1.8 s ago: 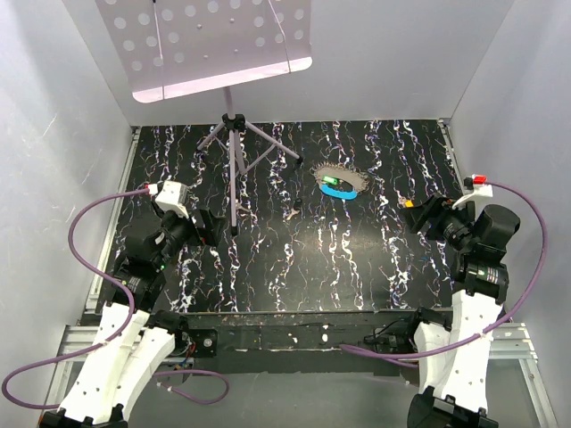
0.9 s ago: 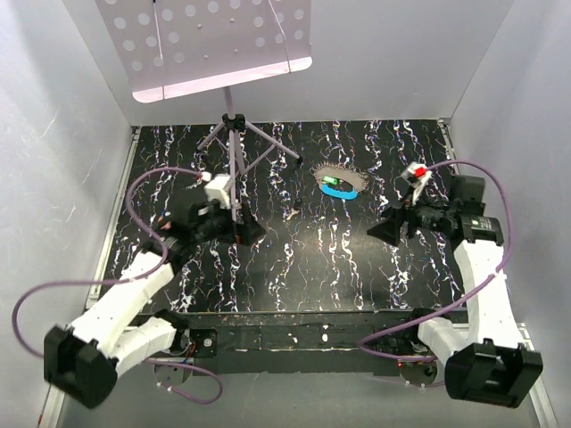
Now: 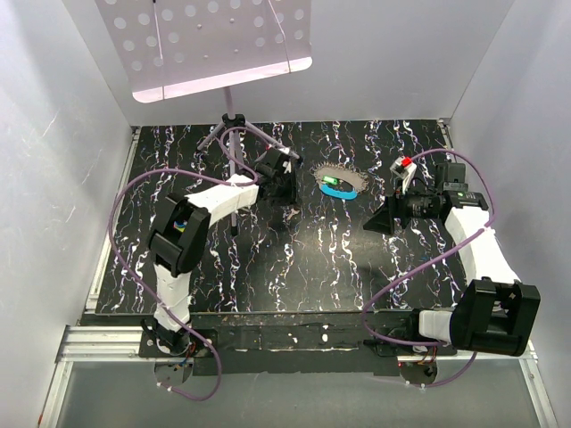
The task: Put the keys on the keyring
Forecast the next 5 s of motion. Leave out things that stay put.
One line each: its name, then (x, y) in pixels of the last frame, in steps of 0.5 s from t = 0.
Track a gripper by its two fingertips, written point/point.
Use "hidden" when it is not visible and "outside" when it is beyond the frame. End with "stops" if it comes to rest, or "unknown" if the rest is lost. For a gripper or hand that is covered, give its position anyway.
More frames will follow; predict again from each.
key with black tag: (294, 209) (294, 209) (294, 209) (294, 209) (294, 209) (294, 209) (294, 209) (295, 209) (303, 216) (304, 235) (305, 231)
robot's left gripper: (288, 204)/(298, 203) (282, 206)/(292, 202) (290, 203)/(299, 198) (290, 208)/(296, 205) (293, 207)/(299, 203) (295, 208)/(300, 205) (296, 210)/(299, 208) (297, 210)/(298, 209) (303, 208)/(305, 208) (304, 233)/(305, 234) (302, 222)/(303, 223)
robot's right gripper: (364, 225)/(373, 214) (365, 225)/(374, 214) (365, 225)/(373, 215) (365, 225)/(373, 216) (365, 226)/(373, 217) (365, 226)/(373, 217) (365, 226)/(373, 216) (365, 226)/(373, 217) (348, 247)/(349, 230) (337, 242)/(330, 219) (324, 243)/(317, 224)

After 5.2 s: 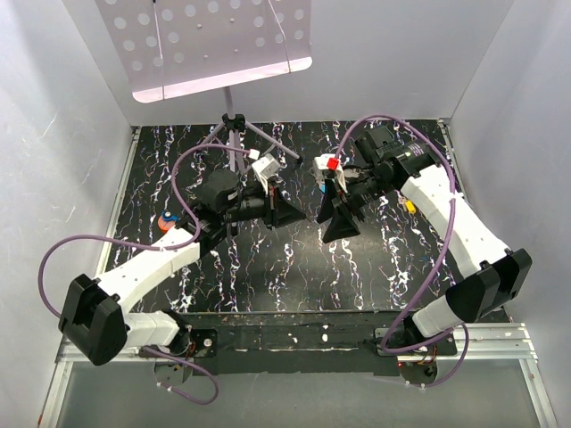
key with black tag: (308, 218) (306, 215) (304, 213) (301, 223) (290, 257) (289, 252) (287, 245) (282, 239) stops
robot's left gripper: (305, 214)/(306, 215) (300, 208)/(301, 207) (301, 210)/(302, 209) (301, 217)/(302, 216) (291, 249)/(291, 251) (290, 242)/(290, 244) (286, 240)/(287, 242) (280, 232)/(281, 234) (278, 228)/(278, 230) stops
robot's right gripper: (322, 240)/(316, 222) (313, 221)/(313, 205) (306, 214)/(309, 199) (308, 221)/(306, 203) (318, 236)/(314, 218) (300, 250)/(296, 240) (298, 247)/(295, 238) (289, 236)/(285, 227) (285, 234)/(282, 226) (282, 235)/(280, 229) (279, 234)/(279, 232)

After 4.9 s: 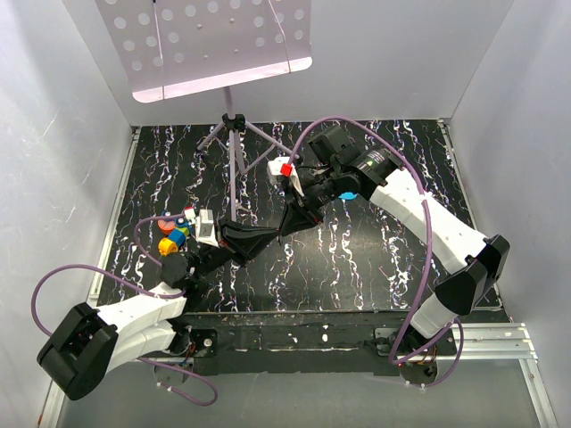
key with black tag: (279, 238) (281, 242) (287, 235) (298, 230) (301, 243) (289, 246) (283, 244) (279, 248) (276, 249) stops
robot's left gripper: (277, 228)/(278, 230) (278, 229)/(278, 230) (262, 222)/(265, 233) (251, 209)/(264, 243) (256, 220)/(268, 258) (272, 240)/(274, 257) (271, 234)/(273, 246) (272, 236)/(273, 244) stops
robot's right gripper: (279, 234)/(279, 232) (280, 235)/(280, 235) (279, 235)/(279, 235) (299, 208)/(299, 208) (304, 233)/(304, 233) (288, 239)/(288, 239) (284, 240)/(284, 240) (278, 241)/(278, 241) (276, 241)/(276, 241) stops

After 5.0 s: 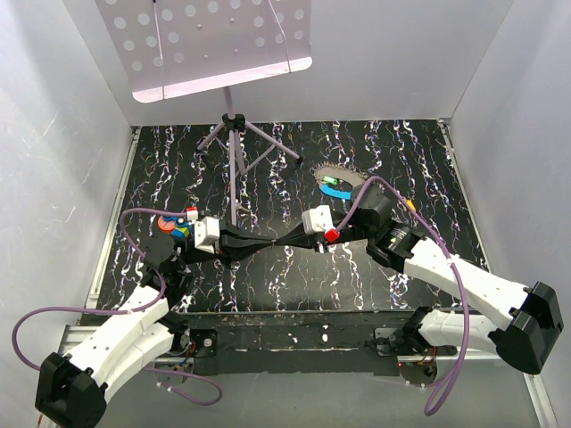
key with black tag: (273, 245) (274, 246) (274, 247) (274, 246) (272, 245) (273, 245) (274, 247) (276, 248) (295, 239) (315, 234) (361, 261)
robot's left gripper: (272, 239)/(273, 241) (271, 239)/(272, 241) (271, 237)/(271, 239) (271, 239)/(271, 241) (271, 240)/(271, 242) (271, 240)/(271, 242) (271, 240)/(272, 242) (240, 207)/(258, 234) (236, 203)/(259, 233) stops
robot's right gripper: (274, 242)/(274, 242) (275, 245)/(274, 240) (278, 248)/(276, 237) (276, 248)/(273, 238) (273, 245)/(272, 239) (273, 244)/(272, 241) (272, 242)/(272, 242) (275, 243)/(275, 243) (291, 237)/(291, 237) (315, 224)/(315, 224) (368, 247)/(368, 247)

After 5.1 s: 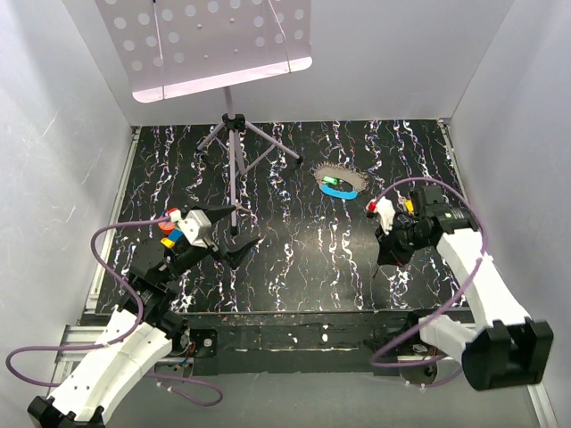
key with black tag: (376, 271) (372, 257) (365, 253) stops
robot's left gripper: (235, 206)/(259, 235) (236, 207)/(260, 235) (236, 207)/(260, 235) (236, 207)/(259, 235) (236, 206)/(259, 235) (236, 207)/(260, 235) (240, 207)/(261, 214) stops
robot's right gripper: (377, 261)/(377, 261) (373, 254)/(373, 254) (363, 243)/(363, 243) (361, 244)/(361, 244) (360, 242)/(364, 240) (362, 208)/(368, 205) (359, 167)/(369, 165) (370, 170)/(377, 171) (369, 182)/(375, 179) (364, 187)/(369, 185) (364, 188)/(367, 187)

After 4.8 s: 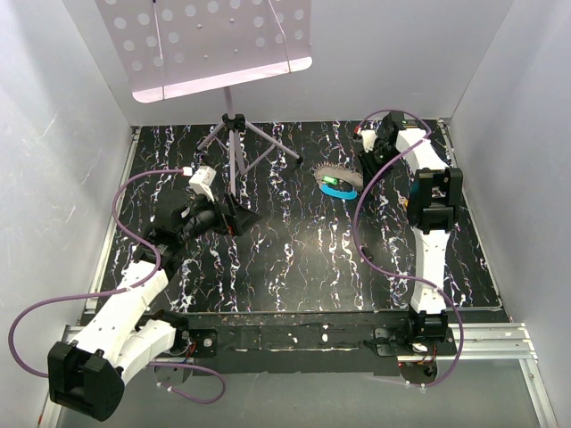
large keyring with blue handle: (340, 181) (335, 179) (334, 184) (325, 204) (312, 215) (305, 217) stops
robot's left gripper: (240, 212)/(261, 215) (240, 213)/(261, 216) (245, 213)/(264, 219) (264, 222)/(279, 229) (280, 233)/(295, 235) (291, 218)/(303, 221) (295, 219)/(304, 221) (299, 224)/(303, 224) (300, 223)/(303, 223) (302, 221)/(302, 221) (296, 220)/(297, 220)
robot's right gripper: (364, 188)/(368, 186) (362, 187)/(362, 187) (356, 192)/(356, 192) (333, 214)/(333, 214) (315, 220)/(315, 220) (312, 219)/(312, 219) (311, 219)/(311, 219) (310, 219)/(310, 219) (310, 219)/(310, 219) (310, 219)/(310, 219) (313, 215)/(315, 215)

